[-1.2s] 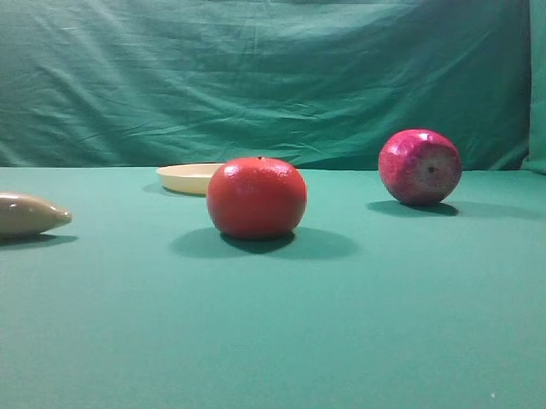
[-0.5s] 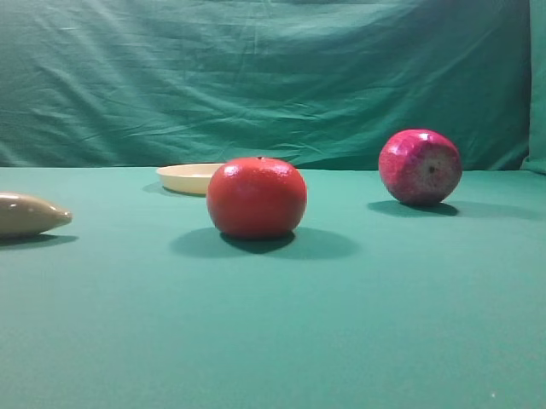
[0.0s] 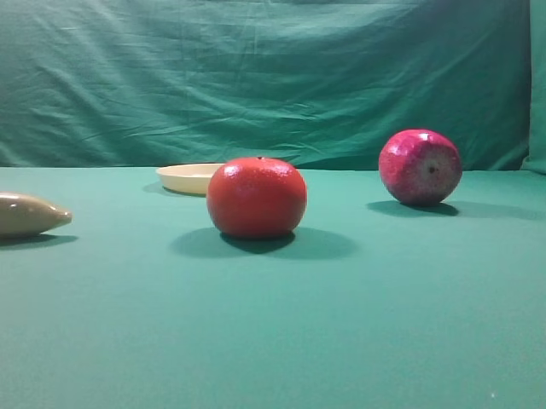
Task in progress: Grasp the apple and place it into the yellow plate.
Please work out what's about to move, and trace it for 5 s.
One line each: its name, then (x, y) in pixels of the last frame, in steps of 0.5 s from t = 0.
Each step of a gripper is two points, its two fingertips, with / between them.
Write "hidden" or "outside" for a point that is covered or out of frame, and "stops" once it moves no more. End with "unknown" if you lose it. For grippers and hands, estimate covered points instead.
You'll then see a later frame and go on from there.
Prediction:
pink-red apple: (421, 168) (421, 168) (421, 168) (421, 168) (421, 168) (421, 168) (421, 168) (410, 147) (387, 115) (271, 69) (229, 123)
black robot gripper: outside outside outside outside outside (389, 69)/(451, 77) (382, 119)/(450, 123) (371, 137)/(440, 134) (352, 125)/(419, 115) (239, 77)/(298, 78) (210, 90)/(272, 87)

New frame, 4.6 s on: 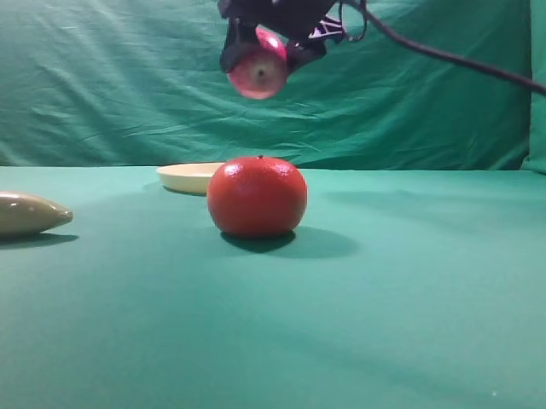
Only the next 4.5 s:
pink-red apple: (257, 64) (225, 131) (235, 152) (242, 153) (236, 154) (230, 155) stops
black robot gripper: (225, 71)/(283, 74) (208, 93)/(270, 89) outside outside outside outside outside outside outside outside

